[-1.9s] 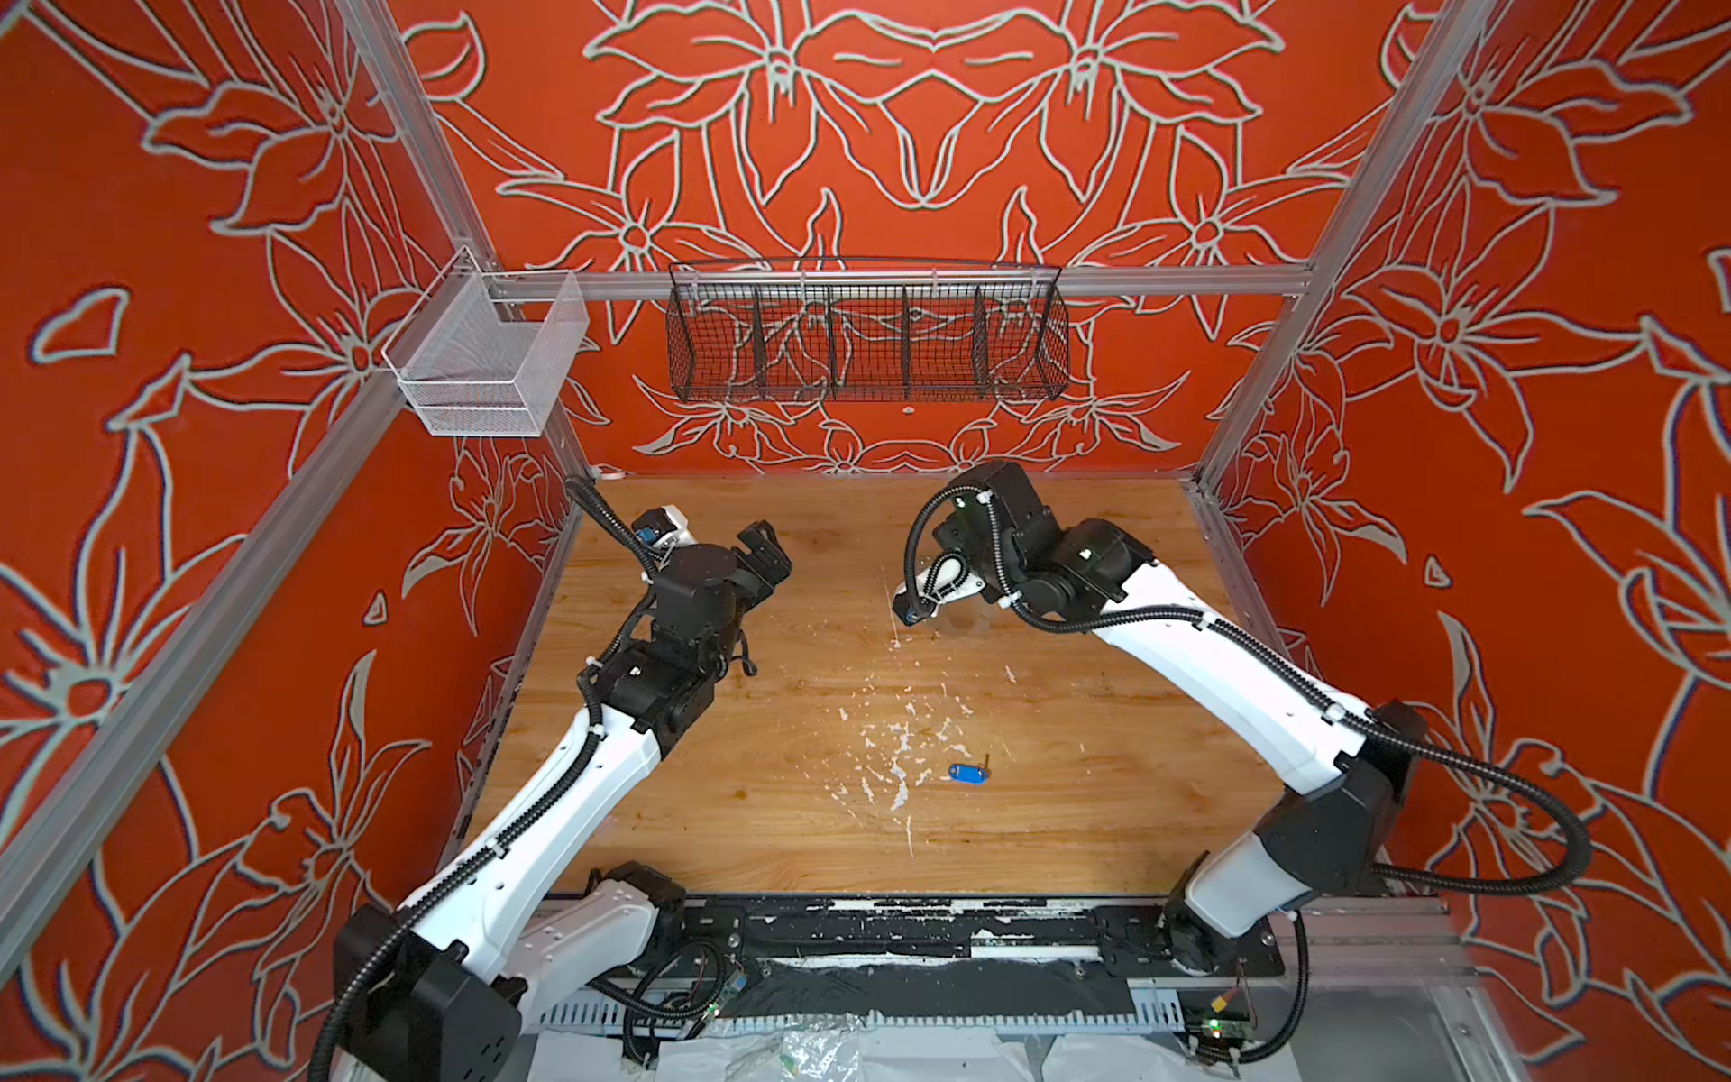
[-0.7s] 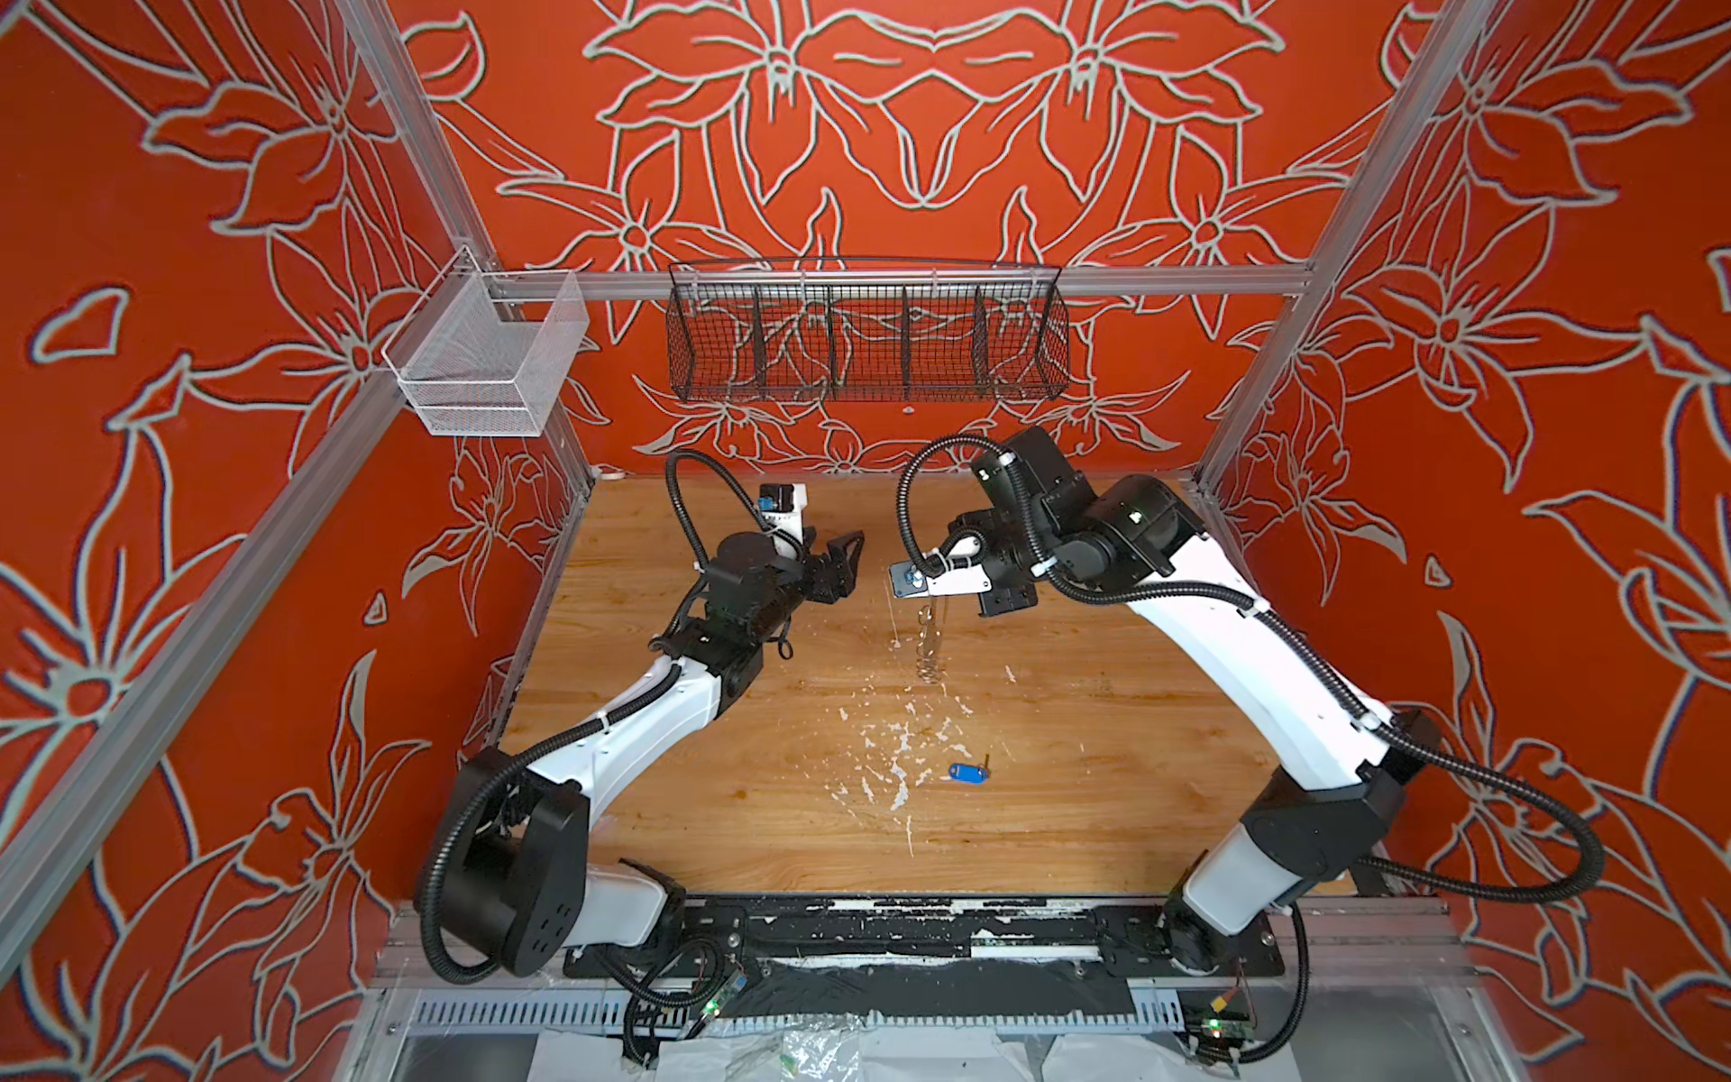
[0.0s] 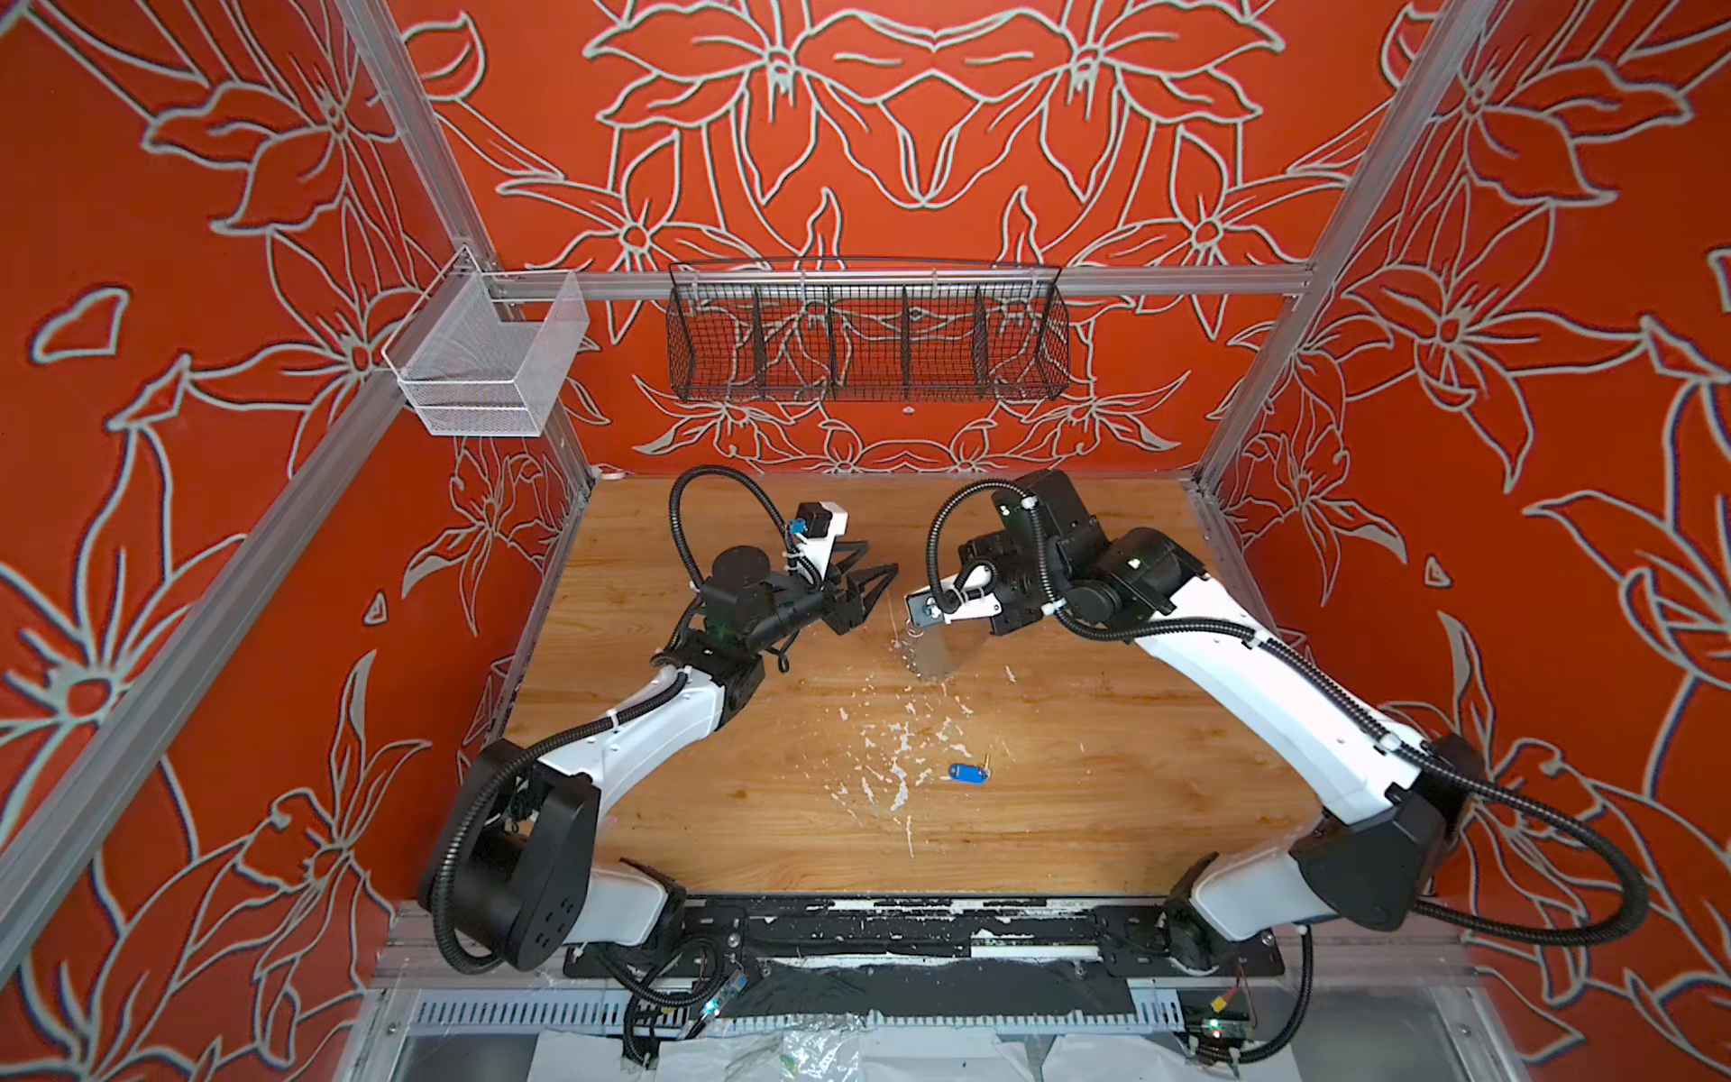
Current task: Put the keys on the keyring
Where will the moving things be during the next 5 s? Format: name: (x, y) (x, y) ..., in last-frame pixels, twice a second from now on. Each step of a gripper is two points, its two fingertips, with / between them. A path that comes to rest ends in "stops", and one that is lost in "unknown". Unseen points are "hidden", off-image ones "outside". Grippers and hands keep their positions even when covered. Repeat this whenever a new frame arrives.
large flat metal keyring: (925, 641) (936, 633) (952, 631) (946, 611) (951, 615) (960, 626) (963, 638) (956, 652) (949, 665) stops
left gripper: (871, 546)/(898, 565) (871, 546)/(898, 565) (871, 546)/(898, 565) (847, 531)/(881, 550) (834, 532)/(864, 542) (825, 538)/(848, 536) stops
right gripper: (955, 595)/(960, 601) (957, 590)/(963, 595) (957, 590)/(963, 595) (951, 570)/(956, 576) (956, 573)/(962, 579) (965, 582)/(971, 589) (961, 592)/(966, 600) (934, 603)/(941, 613) (908, 615)/(916, 625) (949, 609)/(960, 628) (963, 614)/(974, 636)

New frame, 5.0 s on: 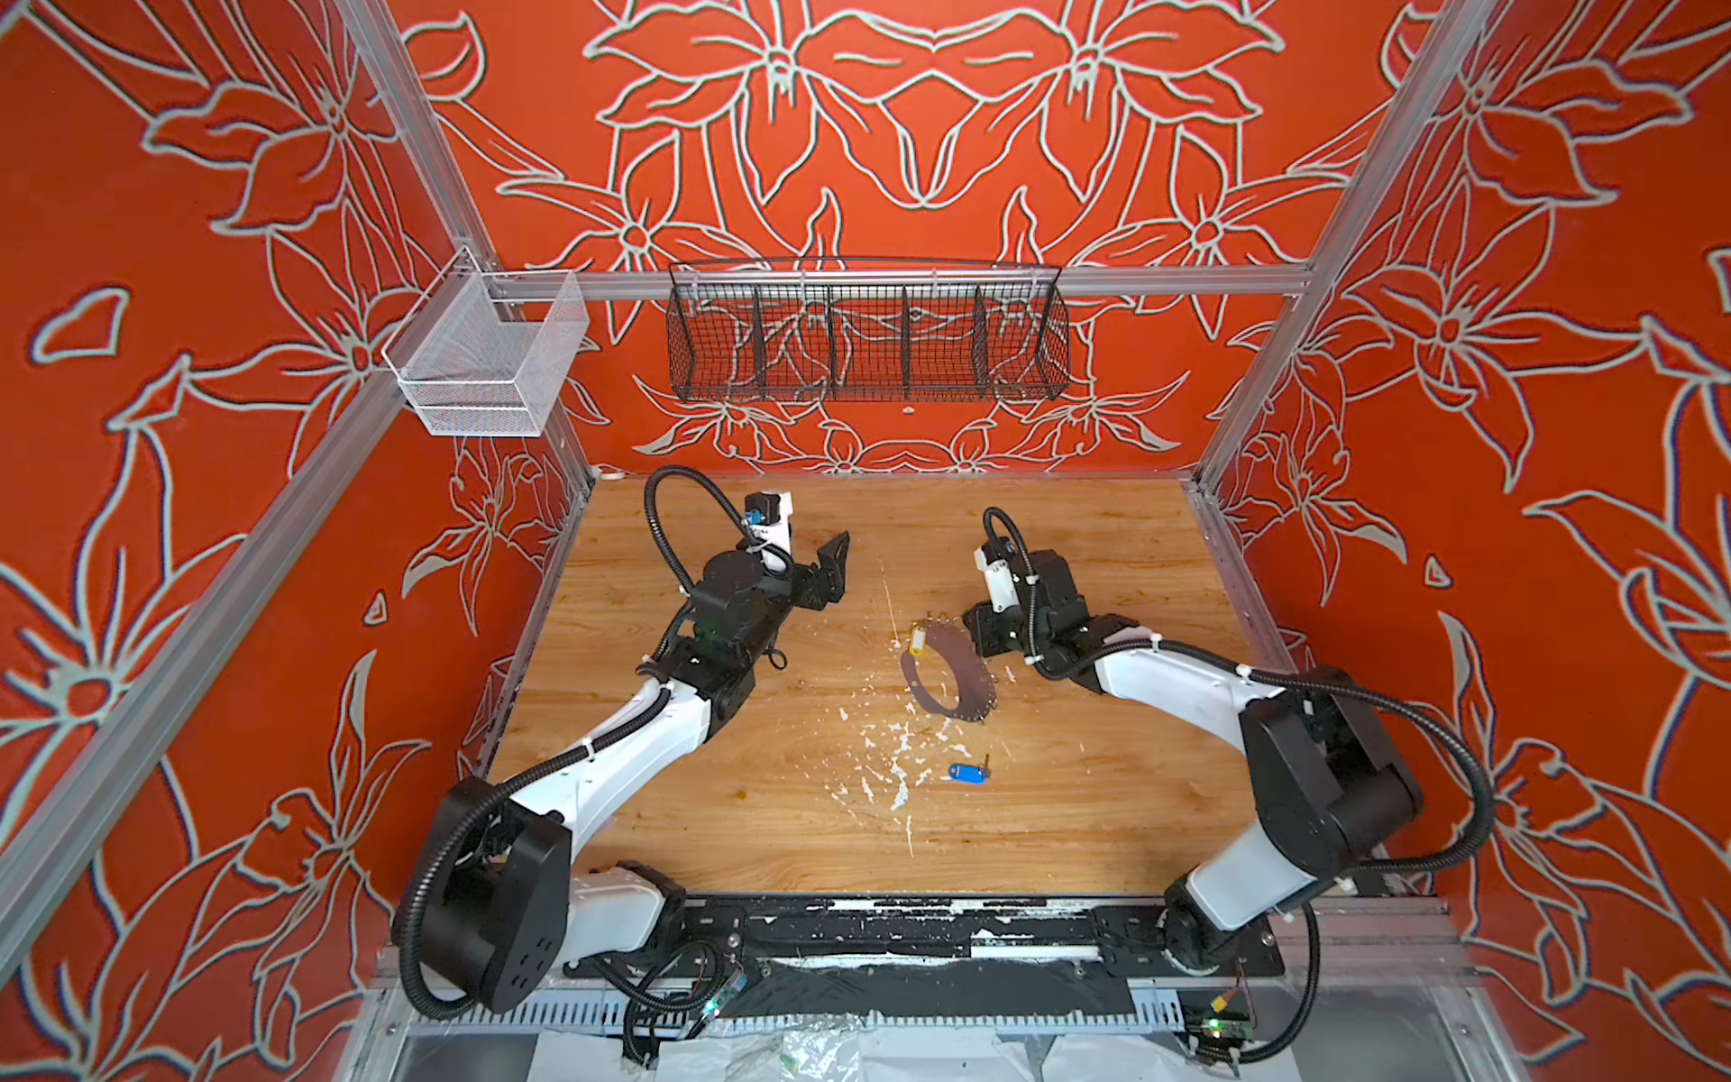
large flat metal keyring: (947, 671) (947, 671) (947, 671) (947, 671) (947, 671) (947, 671) (947, 671) (947, 671) (955, 657) (930, 530) (877, 590)
key with yellow tag: (917, 641) (917, 641) hidden hidden (917, 646) (917, 646) (917, 646) (917, 646) (920, 628) (945, 563) (879, 596)
left gripper: (830, 538)/(849, 533) (852, 555)/(868, 549) (899, 624)/(916, 626) (911, 635)/(927, 639) (914, 630)/(930, 636) (914, 628)/(930, 633) (920, 625)/(933, 630) (925, 625)/(930, 628) (933, 603)/(939, 606) (927, 520)/(933, 523) (887, 553)/(891, 559)
right gripper: (963, 614)/(974, 636) (941, 622)/(955, 644) (1022, 631)/(1031, 666) (1041, 633)/(1051, 673) (1044, 625)/(1052, 668) (1041, 628)/(1052, 668) (1041, 628)/(1052, 668) (1039, 628)/(1049, 668) (1041, 628)/(1052, 668) (1059, 627)/(1064, 668) (1062, 625)/(1065, 665)

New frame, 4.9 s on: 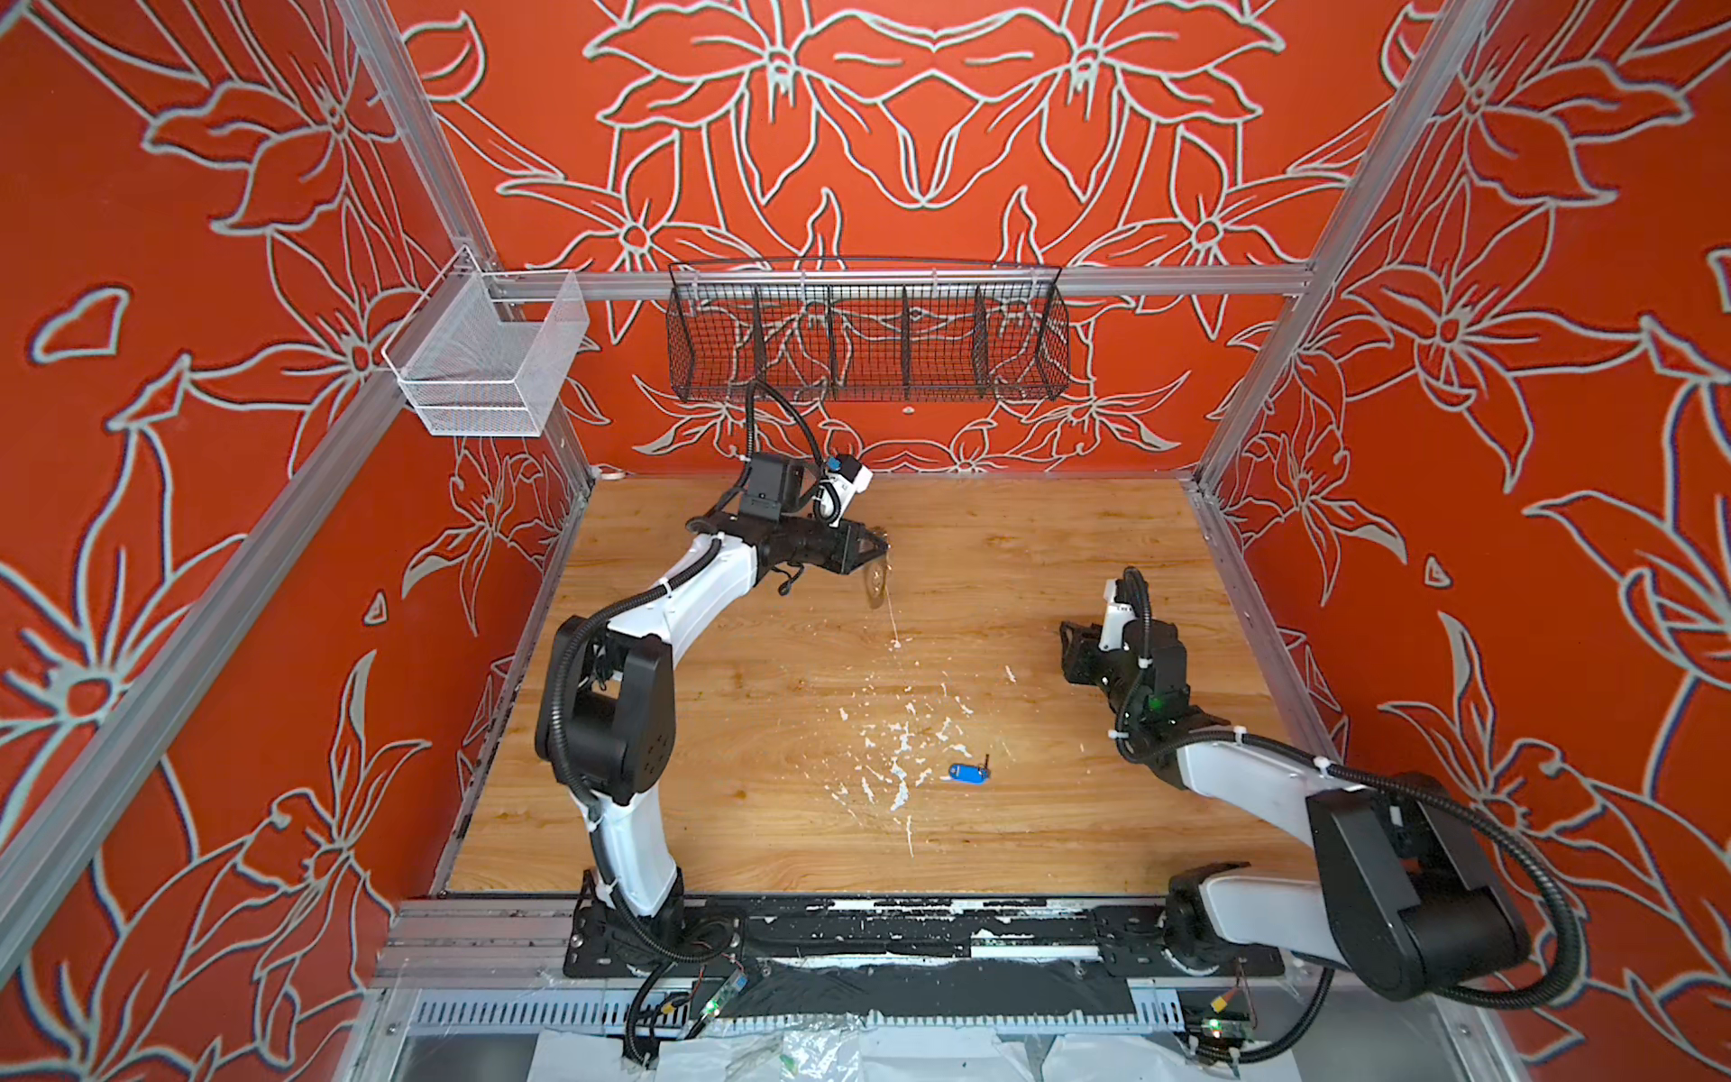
large flat metal keyring: (874, 573) (890, 655) (910, 612) stops
key with yellow tag: (874, 584) (901, 644) (901, 628) stops
left gripper: (882, 544)/(887, 549) (906, 592)/(909, 598) (914, 586)/(917, 591) (912, 582)/(915, 587) stops
right gripper: (1063, 625)/(1066, 665) (1060, 628)/(1063, 665) (1060, 644)/(1064, 682) (1016, 711)/(1026, 751) (983, 760)/(997, 796) (963, 770)/(976, 799) (951, 768)/(964, 794) (960, 766)/(971, 787) (971, 768)/(976, 776) stops

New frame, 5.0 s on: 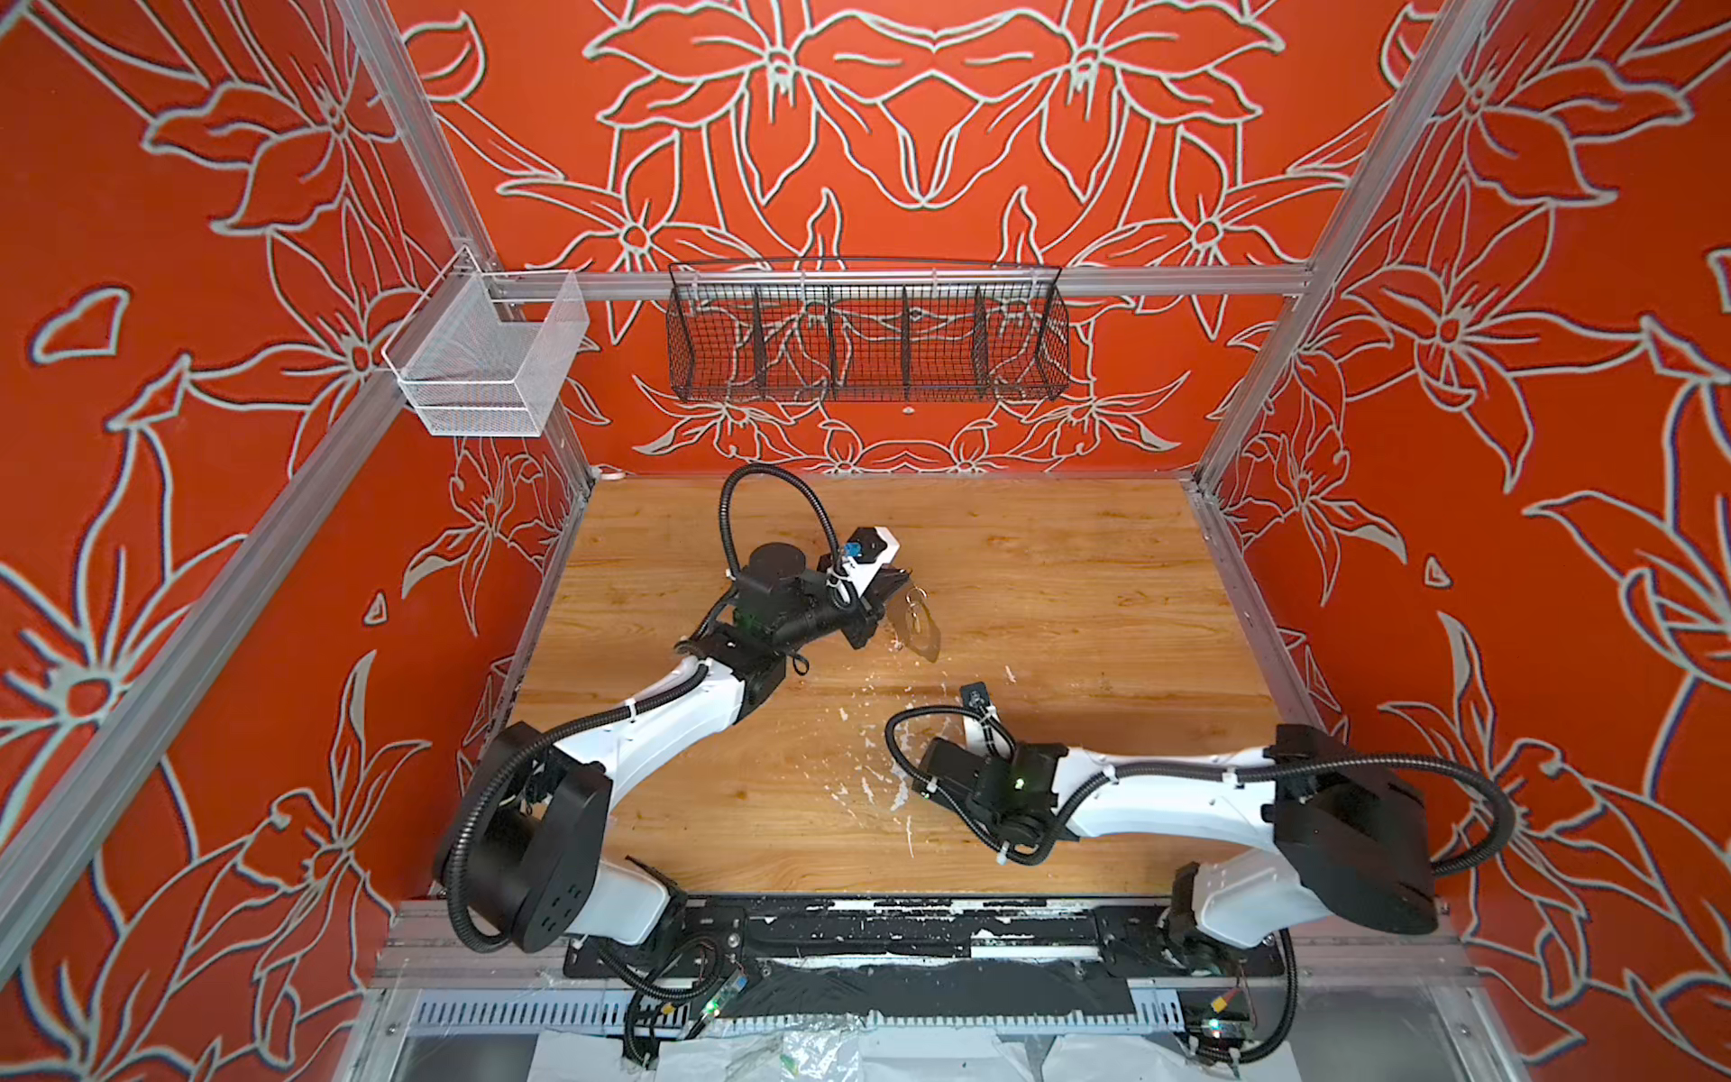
large flat metal keyring: (912, 622) (910, 626) (911, 632) (917, 647) (927, 669) (939, 689) (945, 701) stops
key with yellow tag: (909, 619) (907, 621) (906, 629) (909, 646) (920, 666) (932, 685) (939, 697) stops
left gripper: (906, 573)/(909, 579) (908, 573)/(911, 579) (908, 579)/(910, 584) (911, 596)/(914, 601) (925, 617)/(928, 623) (936, 637)/(938, 642) (942, 647)/(942, 653) stops
right gripper: (963, 763)/(968, 768) (965, 721)/(967, 726) (962, 684)/(962, 690) (967, 661)/(967, 666) (979, 651)/(979, 657) (966, 660)/(966, 665) (956, 667)/(956, 672) stops

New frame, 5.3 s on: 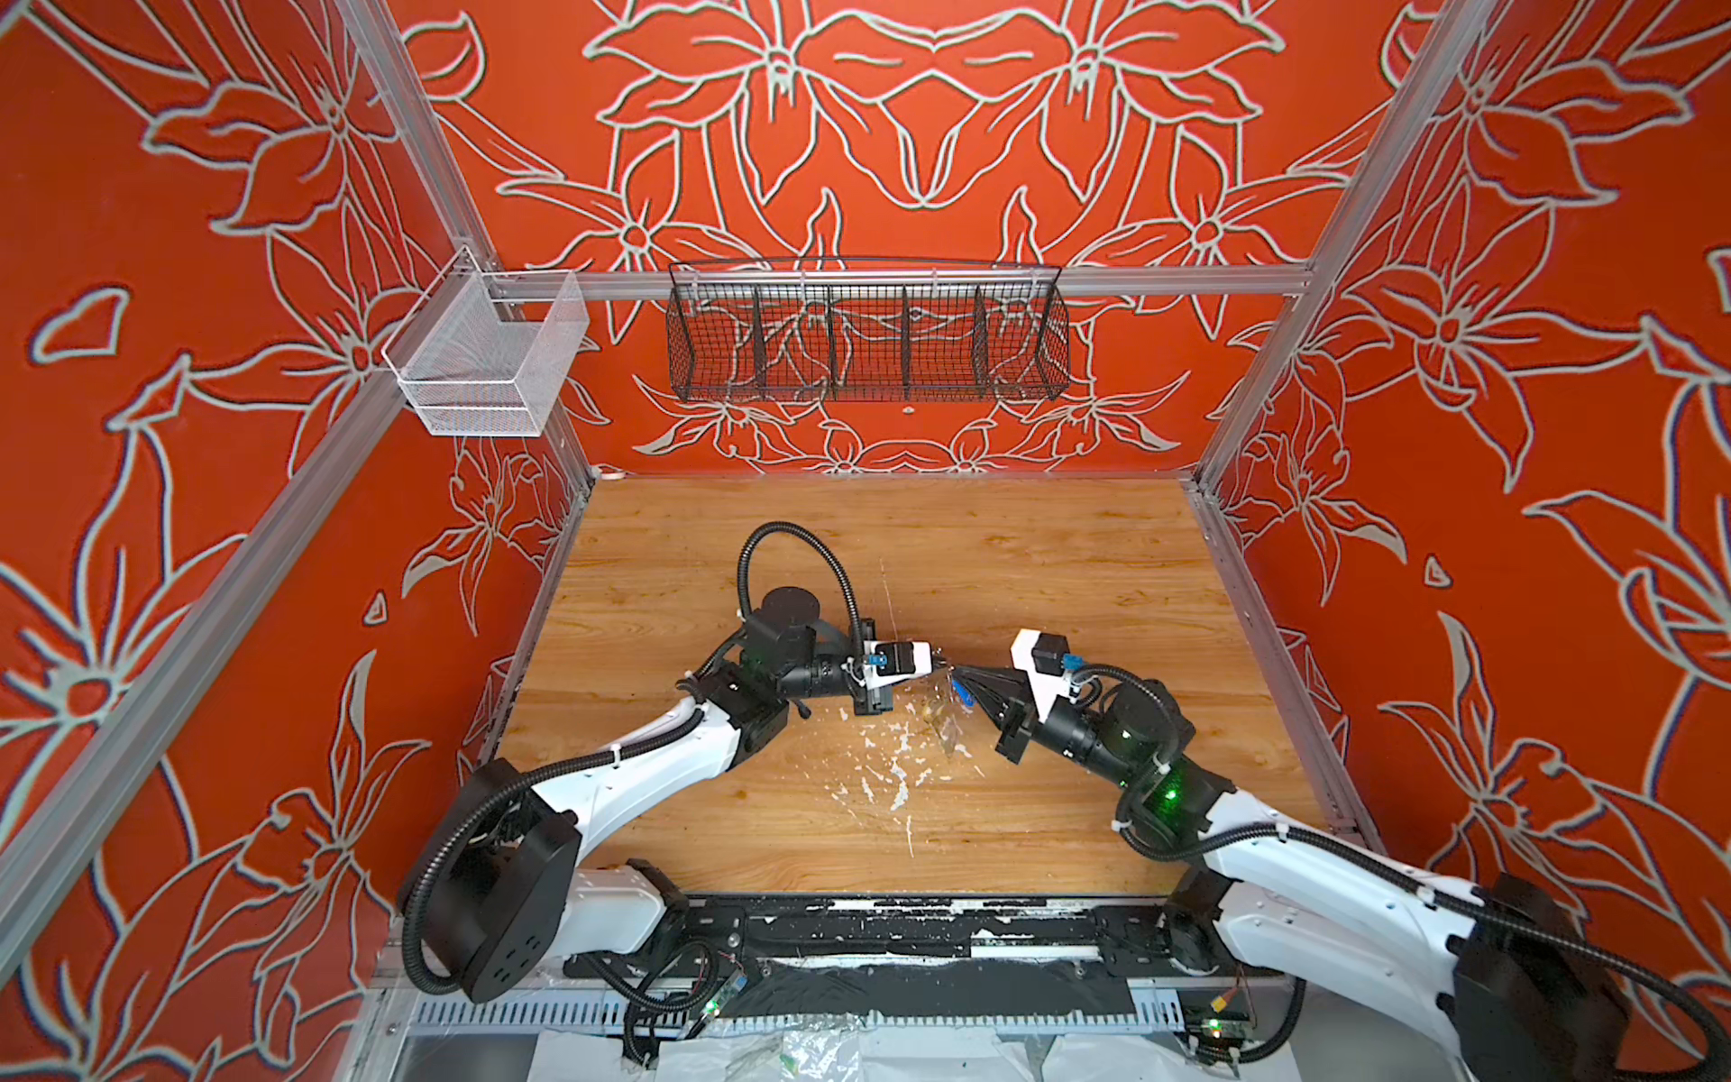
large flat metal keyring: (941, 709) (939, 674) (893, 625) (893, 619) (891, 615) (888, 613) (881, 601) (867, 592) stops
key with blue tag: (960, 692) (963, 674) (960, 709) (938, 715) (923, 718) (925, 714) (925, 714) hidden hidden hidden hidden
key with yellow tag: (936, 703) (933, 668) (895, 625) (892, 617) (890, 611) (890, 610) (879, 602) (862, 592) stops
left gripper: (941, 660)/(941, 665) (928, 619)/(930, 625) (893, 573)/(895, 579) (886, 570)/(889, 576) (882, 568)/(884, 573) (880, 566)/(882, 571) (864, 556)/(868, 562) (847, 547)/(852, 553) stops
right gripper: (949, 668)/(949, 674) (966, 657)/(966, 663) (963, 698)/(963, 703) (943, 699)/(944, 706) (933, 698)/(939, 713) (941, 685)/(951, 718) (925, 684)/(934, 718) (913, 703)/(924, 727) (919, 706)/(929, 721) (925, 706)/(930, 713) (929, 702)/(934, 707)

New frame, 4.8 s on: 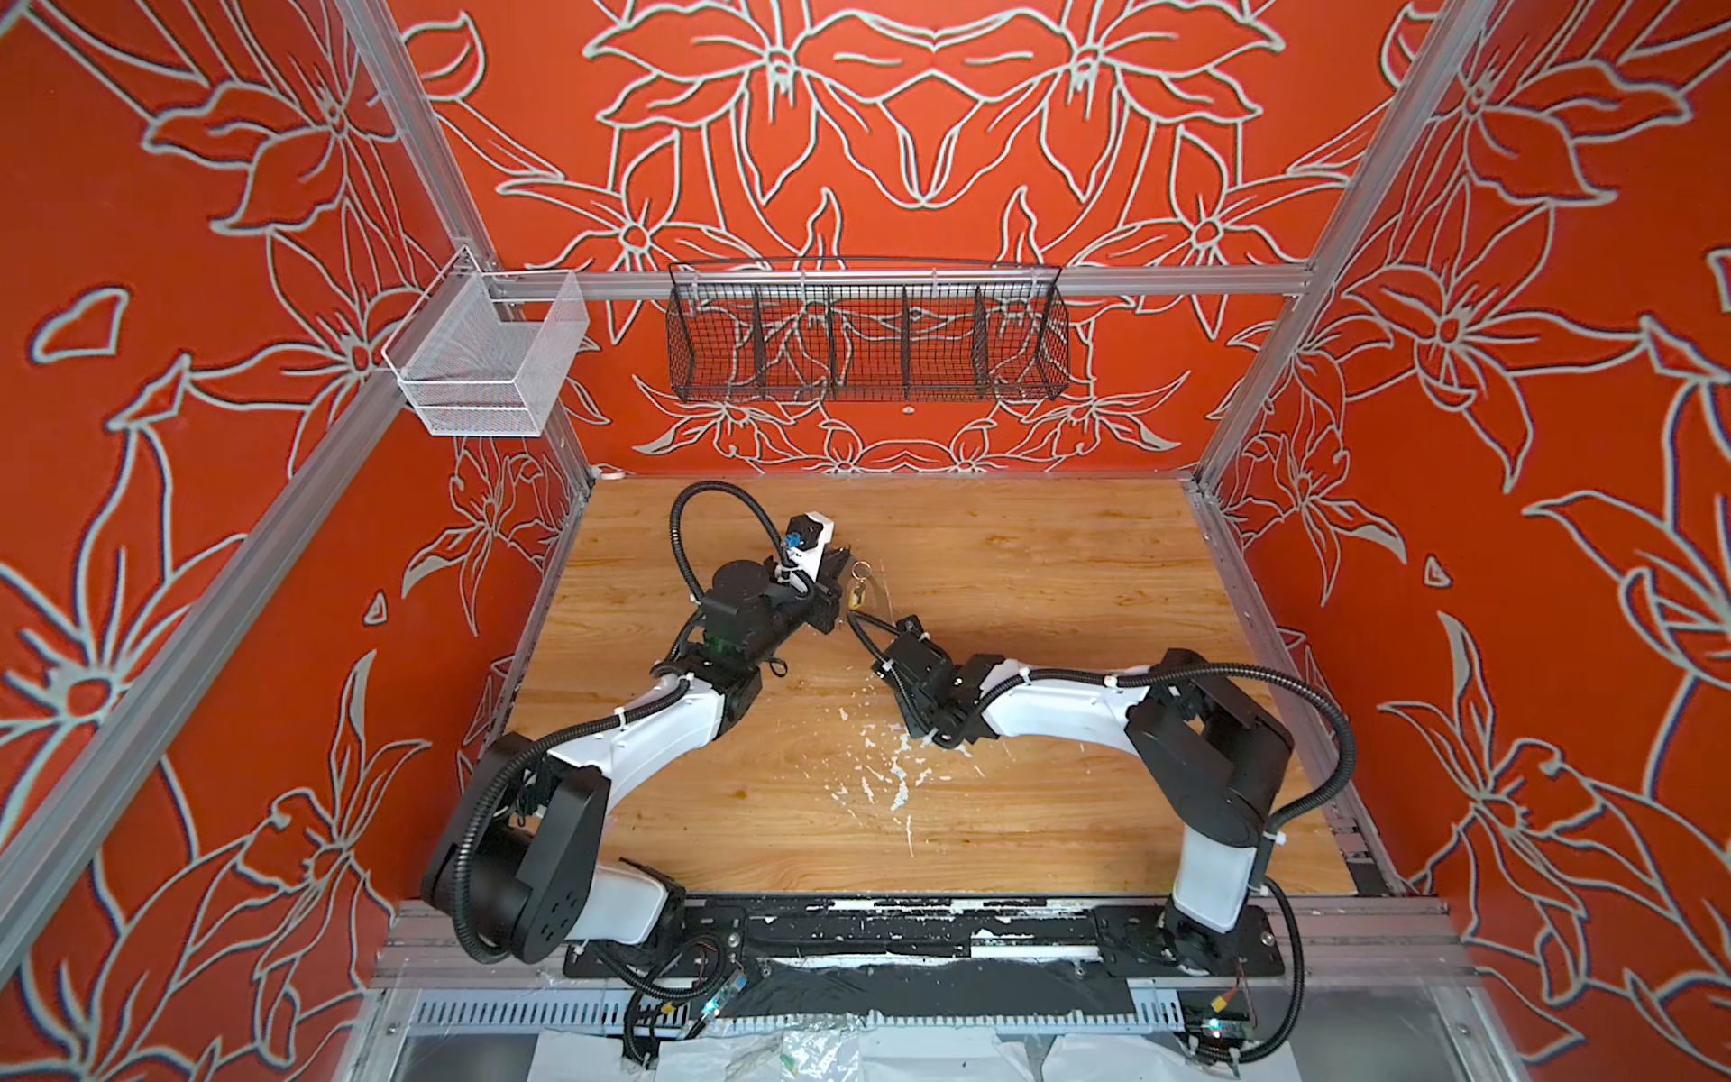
large flat metal keyring: (865, 595) (865, 598) (885, 635) (910, 667) (929, 695) stops
key with yellow tag: (857, 595) (865, 601) (885, 633) (907, 666) (925, 700) stops
left gripper: (847, 549)/(852, 555) (855, 552)/(857, 557) (884, 585)/(886, 590) (908, 619)/(911, 624) (925, 648)/(926, 653) stops
right gripper: (925, 706)/(930, 711) (936, 695)/(939, 701) (934, 682)/(935, 687) (940, 673)/(940, 678) (949, 668)/(949, 673) (947, 662)/(947, 668) (939, 658)/(939, 664) (936, 657)/(936, 663) (938, 656)/(938, 662) (941, 655)/(941, 660) (949, 644)/(949, 650)

